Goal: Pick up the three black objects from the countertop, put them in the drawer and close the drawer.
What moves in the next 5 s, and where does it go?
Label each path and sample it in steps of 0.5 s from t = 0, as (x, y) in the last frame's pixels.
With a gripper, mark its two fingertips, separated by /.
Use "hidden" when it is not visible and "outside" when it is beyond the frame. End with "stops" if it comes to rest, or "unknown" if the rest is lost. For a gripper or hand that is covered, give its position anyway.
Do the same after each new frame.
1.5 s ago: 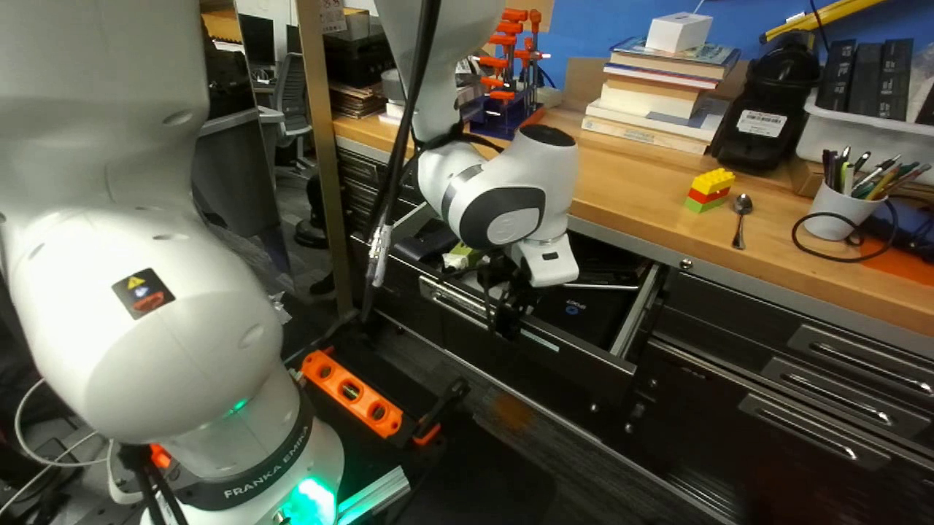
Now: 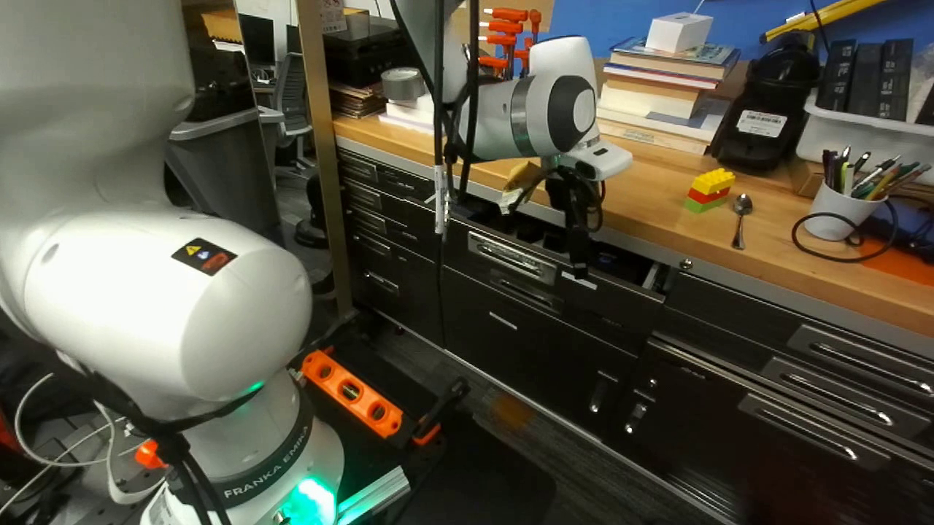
black drawer with silver handle: (555, 249) (555, 249) (555, 249) (559, 245) (566, 236) stops
gripper: (582, 277)/(580, 251) (532, 287)/(533, 266) (505, 319)/(509, 292) (534, 332)/(532, 302) (557, 319)/(553, 289) (563, 322)/(558, 293) (558, 313)/(554, 286) (549, 259)/(531, 232) (554, 198)/(516, 173) (541, 147)/(490, 126) (516, 130)/(464, 111)

